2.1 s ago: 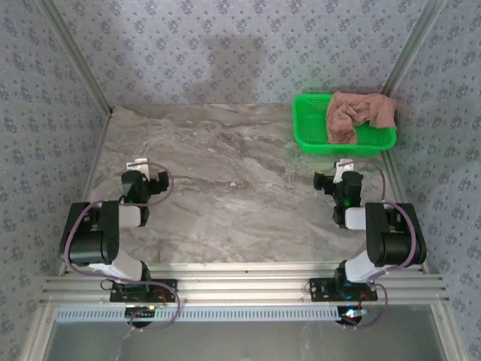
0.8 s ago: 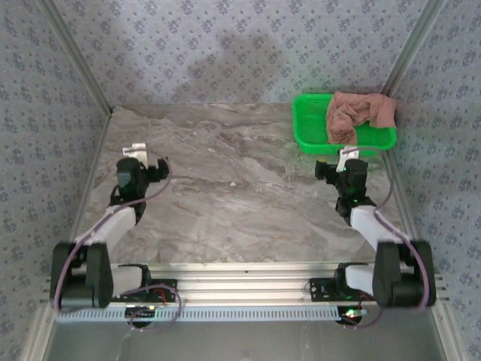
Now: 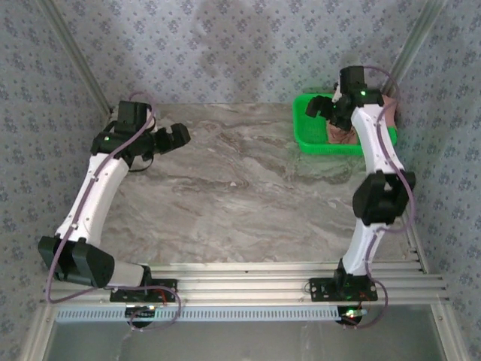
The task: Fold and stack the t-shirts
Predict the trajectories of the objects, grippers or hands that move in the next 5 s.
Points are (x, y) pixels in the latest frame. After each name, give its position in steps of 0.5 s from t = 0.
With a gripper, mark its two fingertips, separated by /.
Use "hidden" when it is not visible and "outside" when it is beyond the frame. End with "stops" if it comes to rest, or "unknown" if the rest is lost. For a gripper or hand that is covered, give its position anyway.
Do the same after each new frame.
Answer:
pink printed t-shirt: (357, 114) (357, 114) (356, 106) (305, 109) (218, 120) (207, 212) (207, 225) (209, 221) (208, 204) (206, 192) (206, 192)
green plastic basket: (344, 125) (344, 125) (344, 125) (342, 126) (338, 128) (338, 128) (338, 128) (337, 131) (332, 143) (329, 154) (331, 157)
robot's left gripper: (160, 148)/(185, 137) (158, 171)/(183, 161) (146, 173)/(170, 159) (143, 153)/(166, 139) (98, 124)/(122, 104) (147, 175)/(170, 162) (159, 217)/(183, 205) (184, 219)/(197, 210) (191, 181)/(194, 178) (179, 178)/(182, 175) (176, 184)/(179, 181)
robot's right gripper: (311, 113)/(334, 123) (330, 128)/(348, 138) (337, 126)/(338, 127) outside (251, 6)/(251, 6) (245, 130)/(256, 136) (269, 125)/(294, 124) (281, 149)/(294, 145) (305, 180)/(307, 178) (319, 209)/(322, 201) (311, 140)/(323, 133)

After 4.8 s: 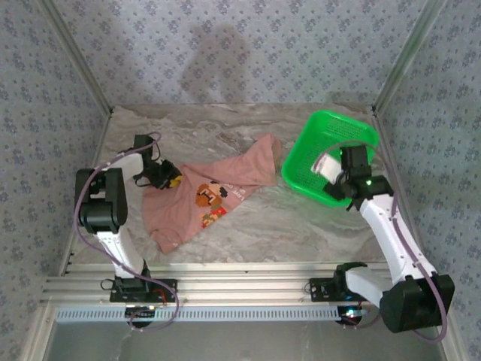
green plastic basket: (331, 157) (331, 157) (337, 156) (344, 155) (348, 153) (350, 138) (352, 129) stops
robot's left gripper: (178, 181)/(180, 178) (162, 184)/(164, 180) (159, 185)/(161, 182) (160, 184)/(164, 179) (146, 199)/(159, 182) (141, 219)/(156, 200) (145, 218)/(156, 200) (159, 196)/(160, 194) (157, 191)/(158, 190) (157, 194)/(158, 192) (158, 197)/(159, 195)
robot's right gripper: (331, 186)/(344, 169) (259, 162)/(262, 162) (308, 179)/(311, 179) (331, 160)/(336, 160) (314, 190)/(321, 192) (328, 194)/(337, 199) (308, 163)/(321, 167) (260, 181)/(272, 184) (265, 183)/(277, 188) (270, 185)/(279, 193) (268, 179)/(274, 186)

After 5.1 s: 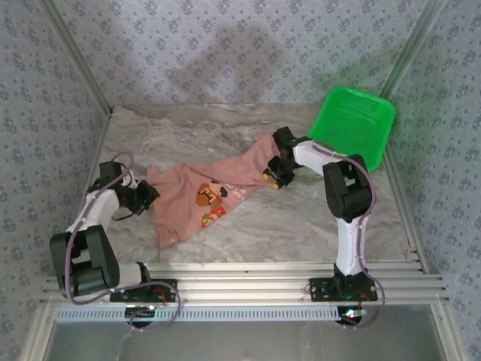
pink printed t-shirt: (207, 191) (206, 190) (207, 189) (217, 194) (227, 198) (229, 199) (229, 199) (230, 200) (233, 201) (235, 202) (237, 203)
robot's left gripper: (158, 198)/(159, 197) (158, 199)/(159, 198) (156, 200)/(157, 198) (149, 216)/(159, 202) (165, 159)/(179, 149) (172, 165)/(187, 160) (186, 169)/(192, 167) (197, 164)/(198, 164) (209, 223)/(225, 221) (187, 220)/(203, 207) (199, 219)/(205, 212)
robot's right gripper: (267, 179)/(273, 185) (267, 164)/(268, 165) (286, 148)/(286, 148) (302, 195)/(303, 195) (317, 216)/(317, 217) (315, 210)/(315, 210) (314, 208)/(315, 209) (314, 206)/(314, 206) stops

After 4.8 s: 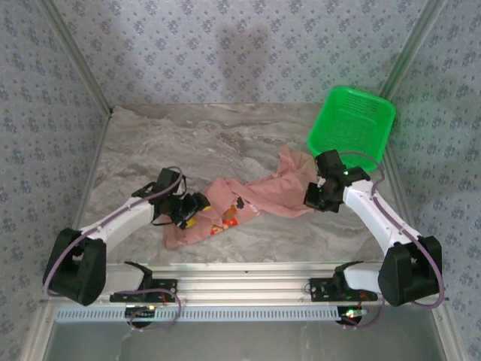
pink printed t-shirt: (237, 203) (237, 203) (237, 205) (237, 205) (237, 205) (237, 205) (237, 205) (237, 205) (237, 204) (219, 195) (220, 178)
robot's left gripper: (196, 220)/(208, 208) (183, 209)/(183, 208) (166, 218)/(171, 210) (190, 242)/(199, 228) (202, 234)/(209, 223) (201, 228)/(206, 217) (198, 227)/(203, 216) (197, 231)/(201, 223) (197, 223)/(197, 223) (161, 156)/(161, 156) (105, 56)/(105, 56)
robot's right gripper: (311, 205)/(311, 205) (310, 206)/(311, 206) (309, 206)/(310, 206) (304, 210)/(305, 210) (303, 210)/(303, 210) (303, 209)/(304, 209) (303, 209)/(303, 209) (303, 209)/(304, 209) (303, 209)/(304, 209) (309, 163)/(310, 164) (350, 74)/(350, 74)

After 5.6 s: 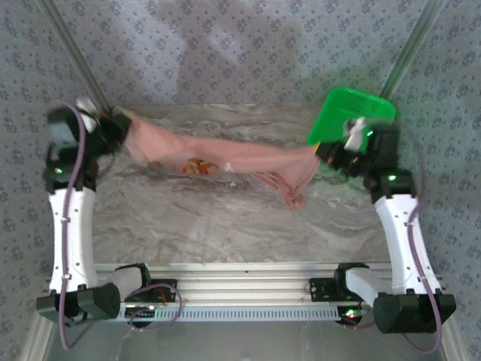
pink printed t-shirt: (222, 158) (220, 196) (221, 197) (221, 197) (221, 197) (221, 197) (221, 193) (219, 173) (218, 153) (215, 126) (207, 86)
robot's left gripper: (131, 117)/(131, 117) (153, 207)/(153, 207) (154, 216)/(154, 216) (154, 215)/(154, 215) (158, 214)/(158, 214) (157, 213)/(157, 213) (157, 213)/(157, 213) (157, 212)/(157, 212) (145, 171)/(145, 171) (116, 50)/(116, 50) (87, 10)/(87, 10)
robot's right gripper: (314, 149)/(314, 149) (300, 228)/(300, 228) (307, 239)/(314, 240) (304, 236)/(316, 242) (302, 249)/(310, 256) (304, 248)/(311, 255) (304, 230)/(310, 237) (306, 231)/(307, 232) (299, 178)/(299, 179) (307, 78)/(307, 79) (329, 17)/(329, 18)

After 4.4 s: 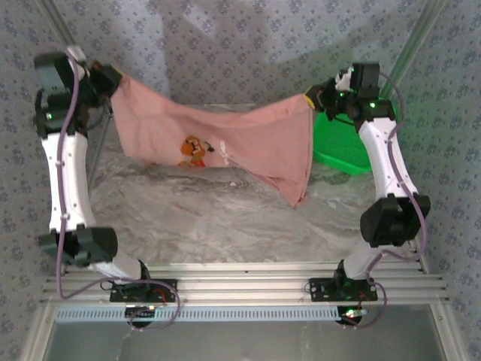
pink printed t-shirt: (216, 138) (210, 81) (192, 103) (231, 178) (233, 191) (233, 189) (234, 179) (233, 175) stops
robot's left gripper: (119, 74)/(119, 74) (93, 8)/(93, 8) (108, 43)/(108, 43) (148, 206)/(148, 206) (137, 227)/(137, 227) (140, 210)/(140, 210) (141, 180)/(141, 180) (142, 173)/(142, 173) (140, 172)/(140, 172) (142, 171)/(142, 171) (148, 163)/(148, 163)
robot's right gripper: (305, 96)/(305, 96) (326, 15)/(326, 15) (316, 93)/(316, 94) (306, 193)/(307, 194) (317, 233)/(317, 234) (319, 227)/(319, 227) (319, 201)/(319, 201) (318, 196)/(318, 196) (314, 191)/(314, 191) stops

